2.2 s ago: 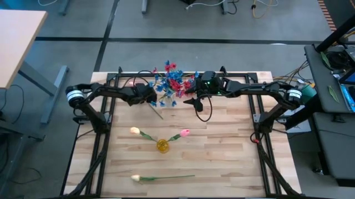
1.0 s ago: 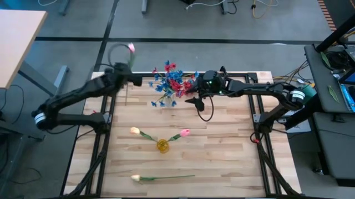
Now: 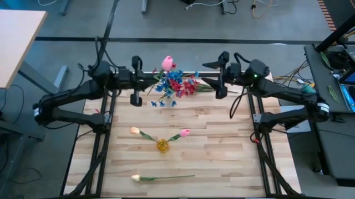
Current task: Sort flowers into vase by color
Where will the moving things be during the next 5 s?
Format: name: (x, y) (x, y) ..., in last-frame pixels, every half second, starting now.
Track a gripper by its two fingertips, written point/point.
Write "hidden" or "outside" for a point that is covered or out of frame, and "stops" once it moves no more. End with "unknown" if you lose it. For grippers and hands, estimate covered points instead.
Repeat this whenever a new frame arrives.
pink tulip: (160, 73) (170, 75) (175, 73) (178, 71) (181, 91) (184, 117) (186, 143) (170, 140) (166, 138) stops
robot's left gripper: (159, 80)/(159, 80) (170, 81)/(170, 81) (175, 78)/(175, 78) (175, 77)/(175, 77) (166, 82)/(165, 94) (152, 106)/(150, 119) (138, 139)/(136, 149) (141, 160)/(141, 170) (148, 173)/(147, 181) stops
robot's right gripper: (201, 77)/(202, 65) (182, 77)/(181, 65) (175, 80)/(172, 65) (175, 73)/(175, 72) (187, 85)/(186, 85) (204, 127)/(204, 127) (183, 147)/(183, 147) (167, 140)/(167, 140) (161, 136)/(161, 136) (163, 138)/(163, 137) (162, 140)/(162, 139)

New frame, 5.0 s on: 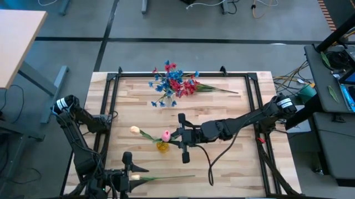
white tulip: (161, 177) (161, 177) (161, 177) (161, 177) (161, 177) (161, 177) (161, 177) (162, 178) (166, 181) (170, 183) (174, 181)
robot's left gripper: (149, 172)/(148, 180) (150, 169)/(150, 177) (151, 164)/(151, 172) (150, 172)/(150, 179) (151, 176)/(151, 186) (148, 188)/outside (143, 191)/outside (144, 190)/outside (144, 190)/outside (146, 195)/outside (151, 187)/(150, 192)
robot's right gripper: (162, 140)/(162, 139) (162, 139)/(162, 131) (168, 139)/(168, 125) (175, 142)/(175, 126) (191, 165)/(190, 148) (181, 189)/(181, 175) (167, 195)/(167, 183) (159, 185)/(160, 175) (159, 181)/(160, 178) (169, 181)/(169, 181) (184, 181)/(184, 180)

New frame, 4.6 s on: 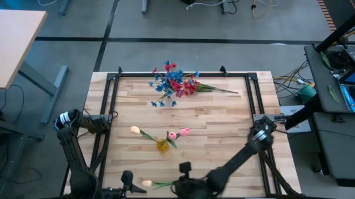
white tulip: (171, 184) (175, 181) (178, 177) (167, 176) (169, 172) (171, 170) (164, 173) (165, 172) (165, 166) (163, 157) (161, 149)
robot's left gripper: (146, 193)/outside (152, 188)/(151, 192) (167, 167)/(167, 173) (177, 163)/(177, 174) (178, 166)/(178, 167) (174, 163)/(174, 163) (174, 163)/(174, 163) (174, 164)/(174, 165) (161, 160)/(163, 167) (151, 180)/(151, 182) (145, 167)/(145, 168)
robot's right gripper: (173, 182)/(173, 182) (185, 179)/(185, 179) (182, 176)/(182, 175) (170, 173)/(170, 173) (168, 168)/(168, 168) (170, 165)/(170, 165) (167, 172)/(167, 167) (166, 170)/(166, 170) (162, 162)/(162, 162) (159, 154)/(159, 154) (157, 146)/(157, 146)

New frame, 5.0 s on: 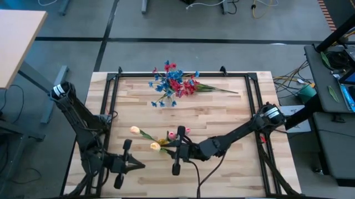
pink tulip: (169, 139) (169, 136) (169, 134) (169, 134) (169, 133) (169, 130) stops
white tulip: (161, 149) (161, 144) (160, 142) (161, 144) (162, 148) (165, 145) (165, 147) (165, 147) (165, 145) stops
robot's left gripper: (145, 167)/(145, 168) (145, 155)/(145, 155) (145, 154)/(145, 154) (145, 154)/(145, 154) (145, 154)/(145, 154) (146, 154)/(146, 154) (149, 151)/(150, 157) (150, 148)/(153, 159) (151, 149)/(154, 159) (150, 144)/(155, 156) (148, 138)/(153, 151)
robot's right gripper: (157, 146)/(157, 146) (157, 140)/(157, 140) (157, 140)/(157, 140) (157, 141)/(157, 140) (157, 144)/(158, 138) (158, 141)/(162, 130) (156, 143)/(161, 130) (156, 144)/(162, 128) (157, 141)/(158, 136) (157, 140)/(157, 139) (157, 139)/(157, 139)

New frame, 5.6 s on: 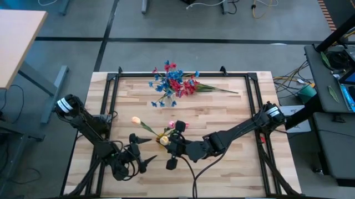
robot's left gripper: (152, 140)/(157, 155) (151, 136)/(156, 150) stops
robot's right gripper: (157, 139)/(157, 139) (157, 138)/(157, 138) (157, 137)/(157, 137) (157, 135)/(157, 135) (157, 136)/(157, 135) (156, 142)/(159, 132) (156, 145)/(159, 131) (156, 143)/(158, 136) (156, 144)/(158, 134) (155, 146)/(158, 132) (157, 151)/(159, 136)

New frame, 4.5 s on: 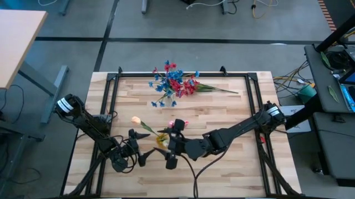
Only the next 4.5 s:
red flower bunch: (205, 88) (205, 88) (205, 88) (205, 88) (205, 88) (205, 88) (205, 88) (206, 89) (206, 84) (202, 64)
robot's left gripper: (151, 135)/(156, 149) (151, 135)/(156, 149) (154, 147)/(156, 162) (141, 151)/(145, 166) (138, 141)/(140, 158) (130, 118)/(133, 135) (126, 97)/(132, 113) (124, 87)/(132, 103) (129, 77)/(136, 95) (132, 77)/(138, 95)
robot's right gripper: (155, 146)/(158, 132) (157, 151)/(160, 135) (173, 127)/(178, 112) (196, 93)/(203, 82) (211, 86)/(217, 77) (212, 87)/(217, 82) (211, 90)/(216, 83) (212, 91)/(214, 88) (214, 88)/(214, 88) (210, 71)/(210, 71)

